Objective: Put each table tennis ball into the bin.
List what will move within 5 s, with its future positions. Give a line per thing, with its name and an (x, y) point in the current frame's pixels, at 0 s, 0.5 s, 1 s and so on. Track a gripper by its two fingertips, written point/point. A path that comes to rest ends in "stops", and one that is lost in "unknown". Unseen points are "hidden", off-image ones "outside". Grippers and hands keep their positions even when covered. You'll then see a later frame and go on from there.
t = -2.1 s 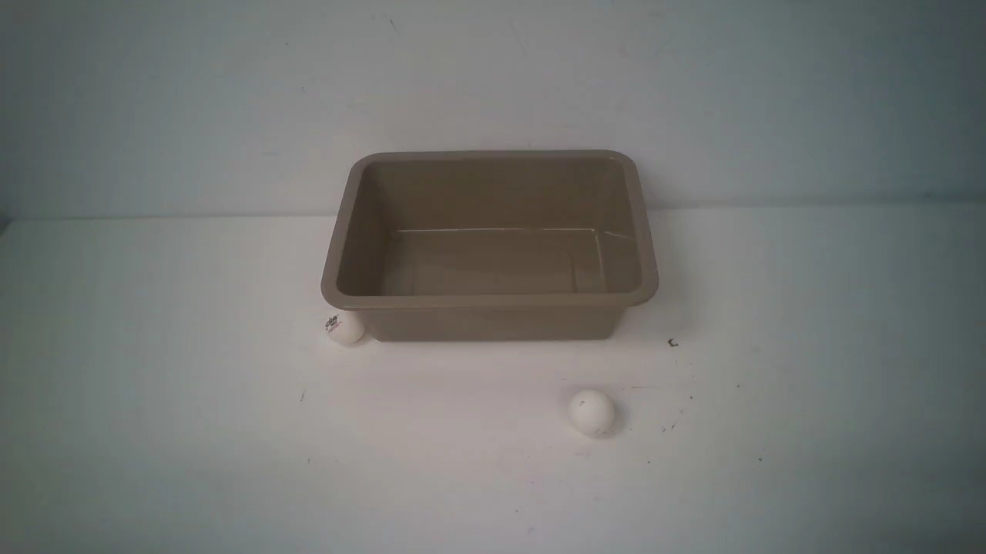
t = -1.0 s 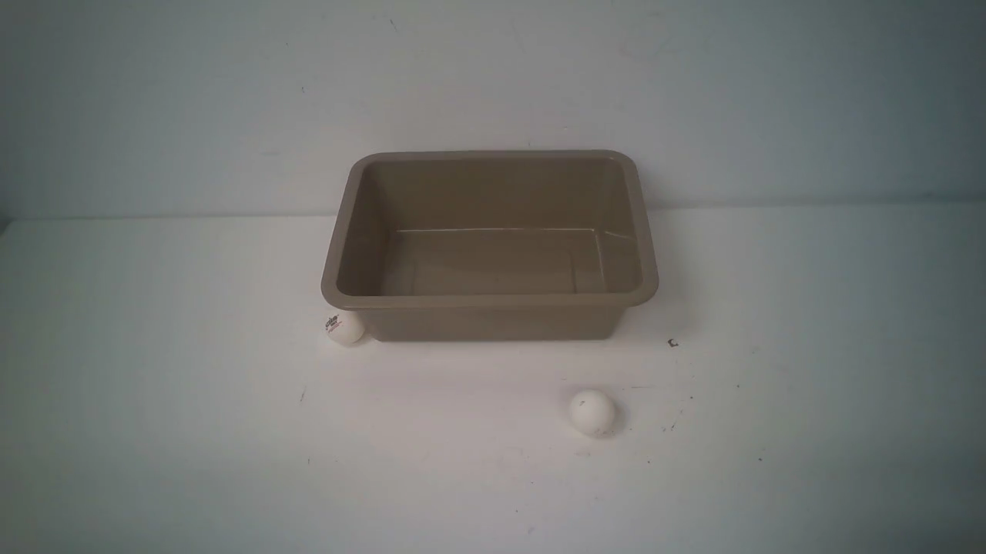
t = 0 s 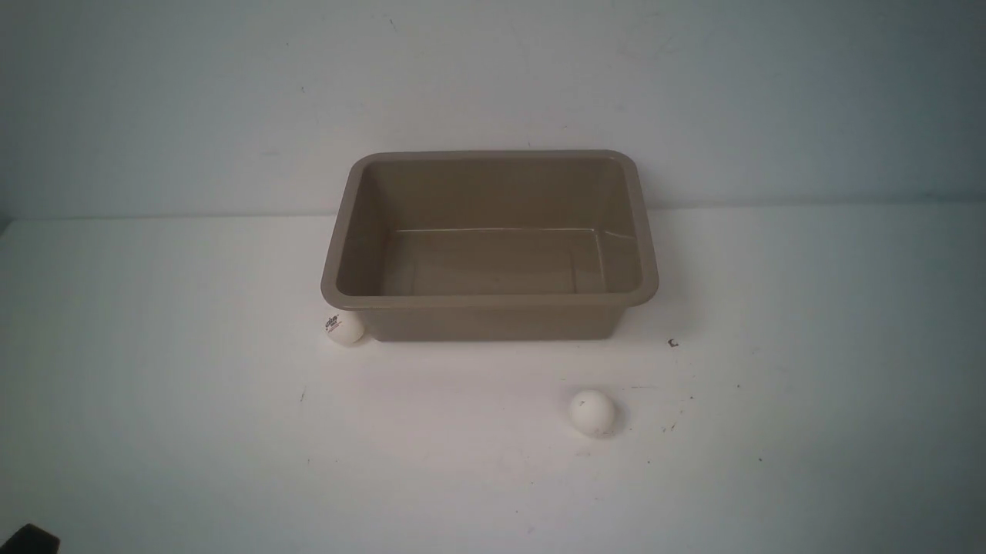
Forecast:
robot's left gripper: (34, 543)/(34, 543) (53, 524)/(53, 524) (33, 500)/(33, 500) (57, 421)/(57, 421) (58, 475)/(59, 475) (77, 492)/(88, 495) (111, 476)/(124, 480) (111, 476)/(125, 480) stops
robot's right gripper: outside outside outside (883, 319)/(883, 319) (660, 377)/(660, 376) (618, 341)/(655, 325) (586, 404)/(642, 388) (580, 395)/(635, 380) (542, 397)/(594, 378) (572, 402)/(625, 379) (569, 428)/(618, 408)

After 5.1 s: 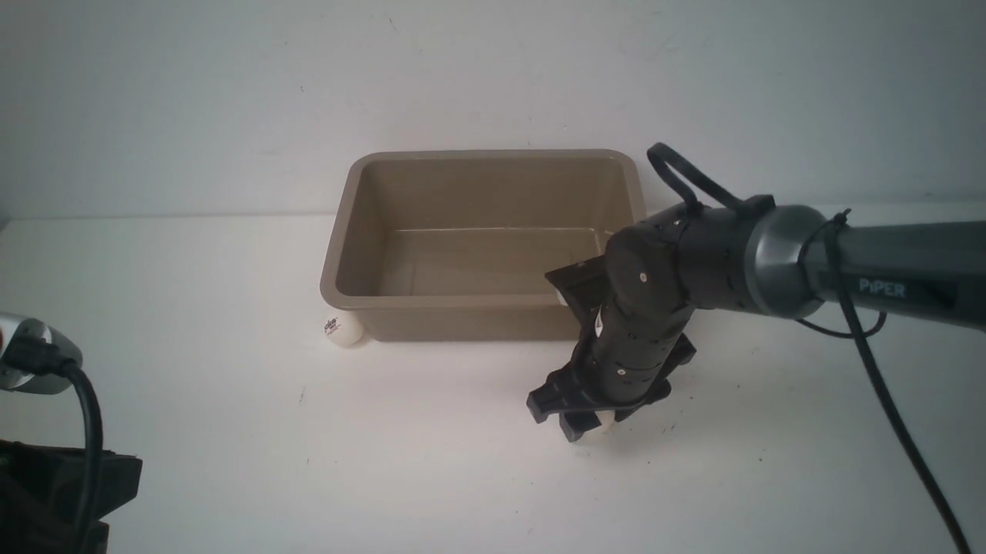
white table tennis ball: (592, 412) hidden hidden (542, 285) (511, 264) (486, 248) (475, 248) (479, 265) (486, 282) (494, 288) (500, 285)
white table tennis ball: (345, 325) (345, 325) (345, 325) (345, 325) (345, 325) (345, 325) (345, 325) (345, 325) (345, 325) (342, 317) (362, 280)
robot's left gripper: (116, 472)/(132, 477) (116, 472)/(132, 477) (115, 473)/(130, 478) (101, 433)/(118, 437) (160, 324)/(195, 336) (247, 284)/(270, 314) (286, 307)/(306, 333) (323, 301)/(342, 328) (333, 312)/(352, 336) (346, 314)/(364, 333) (279, 266)/(303, 285)
robot's right gripper: (571, 429)/(613, 411) (464, 384)/(500, 360) (531, 228)/(565, 210) (532, 212)/(576, 189) outside outside outside outside outside outside outside

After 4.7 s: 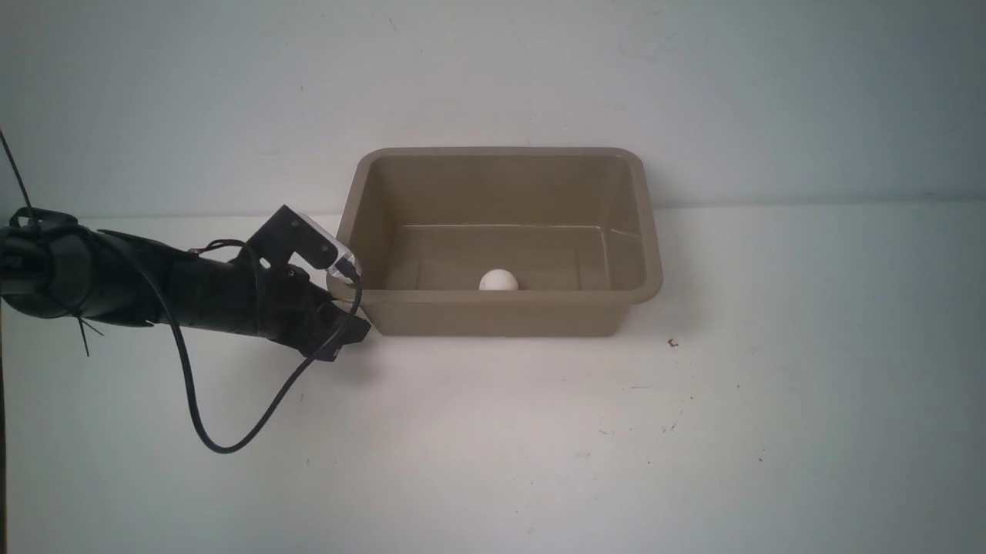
white table tennis ball: (342, 317) (375, 255) (401, 205) hidden hidden hidden hidden hidden hidden hidden hidden
robot's left gripper: (344, 313)/(363, 331) (271, 190)/(300, 207) (412, 213)/(438, 233) (406, 180)/(445, 207) (260, 81)/(260, 81) (64, 194)/(64, 194) (34, 190)/(34, 190) outside outside outside (50, 526)/(50, 526)

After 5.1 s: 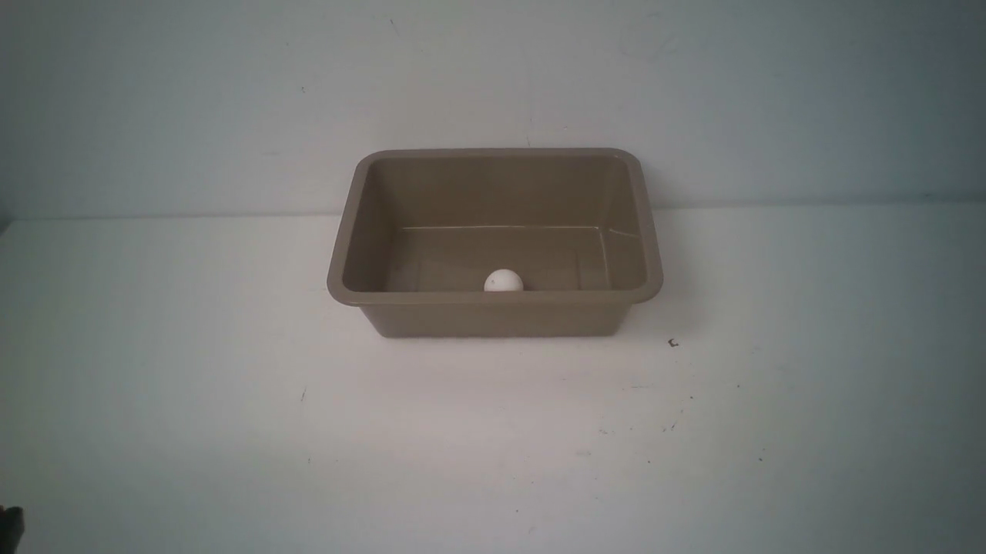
robot's left gripper: (24, 525)/(24, 525) outside outside stops

